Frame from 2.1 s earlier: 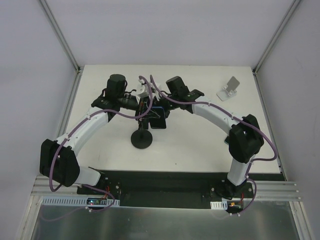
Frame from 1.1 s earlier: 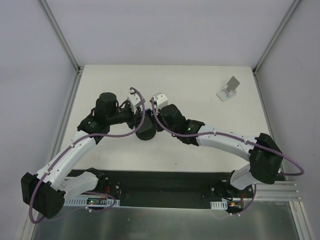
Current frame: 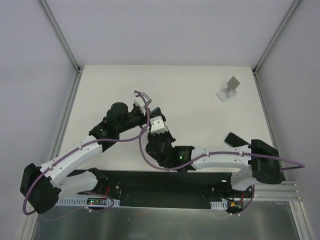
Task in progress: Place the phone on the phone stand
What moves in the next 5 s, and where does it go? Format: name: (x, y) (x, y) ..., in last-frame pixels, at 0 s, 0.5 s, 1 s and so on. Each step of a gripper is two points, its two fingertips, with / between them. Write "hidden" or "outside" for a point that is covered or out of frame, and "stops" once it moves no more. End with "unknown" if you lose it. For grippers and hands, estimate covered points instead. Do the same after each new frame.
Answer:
blue-edged phone: (155, 113) (147, 107) (145, 109) (143, 111) (142, 111) (142, 111) (145, 108) hidden hidden hidden (190, 58)
black round-base phone stand: (154, 125) (144, 121) (142, 123) (142, 124) (142, 124) (143, 123) (146, 120) (169, 103) (186, 82) (189, 75) (188, 73)
robot's left gripper: (156, 115)/(156, 115) (147, 107)/(147, 107) (143, 109)/(148, 112) (126, 108)/(142, 117) (109, 114)/(127, 123) (111, 115)/(128, 124) (111, 114)/(129, 123) (115, 112)/(133, 121) (119, 109)/(137, 119) (129, 106)/(145, 117) (130, 106)/(145, 117)
robot's right gripper: (162, 126)/(162, 126) (166, 127)/(178, 121) (166, 130)/(178, 119) (146, 120)/(157, 107) (135, 117)/(145, 104) (134, 116)/(145, 104) (136, 111)/(147, 102) (164, 88)/(178, 84) (186, 62)/(199, 62) (186, 54)/(198, 56) (186, 53)/(198, 55)

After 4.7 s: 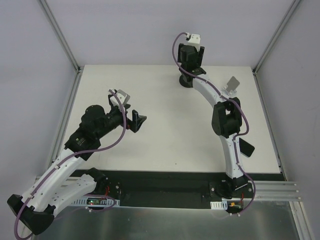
silver folding phone stand: (229, 89) (229, 89) (229, 89) (229, 89) (229, 89) (229, 89) (228, 90) (222, 95) (192, 103) (176, 92) (165, 81)
robot's right gripper: (186, 54)/(198, 56) (185, 53)/(197, 53) (181, 52)/(197, 52) (195, 58)/(213, 60) (234, 75)/(247, 86) (230, 79)/(241, 89) (230, 78)/(240, 87) (229, 85)/(237, 91) (193, 94)/(203, 95) (159, 74)/(169, 74) (162, 71)/(172, 71)

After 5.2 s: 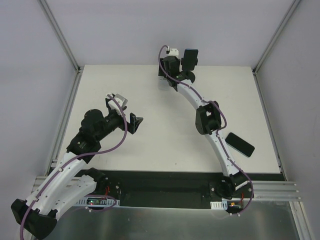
black phone: (239, 144) (239, 144) (239, 144) (239, 144) (239, 144) (239, 144) (239, 144) (224, 136) (221, 134) stops
robot's right gripper: (163, 69)/(173, 70) (163, 68)/(173, 68) (161, 74)/(174, 72) (152, 77)/(168, 72) (209, 112)/(225, 118) (246, 135)/(251, 152) (249, 135)/(253, 152) (227, 133)/(234, 147) (214, 127)/(225, 137) (214, 123)/(229, 127) (213, 132)/(229, 132)

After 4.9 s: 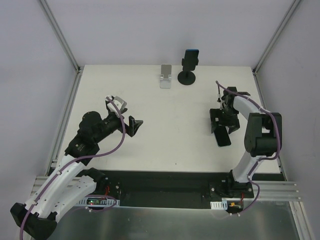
black phone: (221, 134) (221, 134) (220, 134) (217, 134) (204, 122) (179, 96) (166, 69) stops
robot's right gripper: (213, 132)/(229, 133) (212, 132)/(228, 131) (213, 133)/(226, 132) (212, 133)/(224, 132) (200, 124)/(213, 123) (173, 93)/(185, 92) (160, 63)/(172, 64) (161, 68)/(172, 68) (162, 67)/(173, 67) (161, 63)/(173, 63) (161, 66)/(172, 66)

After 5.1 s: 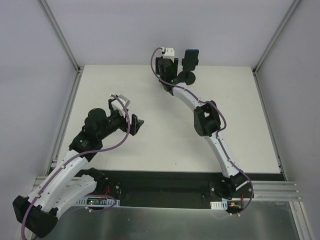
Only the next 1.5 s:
robot's right gripper: (162, 66)/(173, 66) (160, 66)/(172, 67) (159, 63)/(175, 62) (169, 105)/(186, 99)

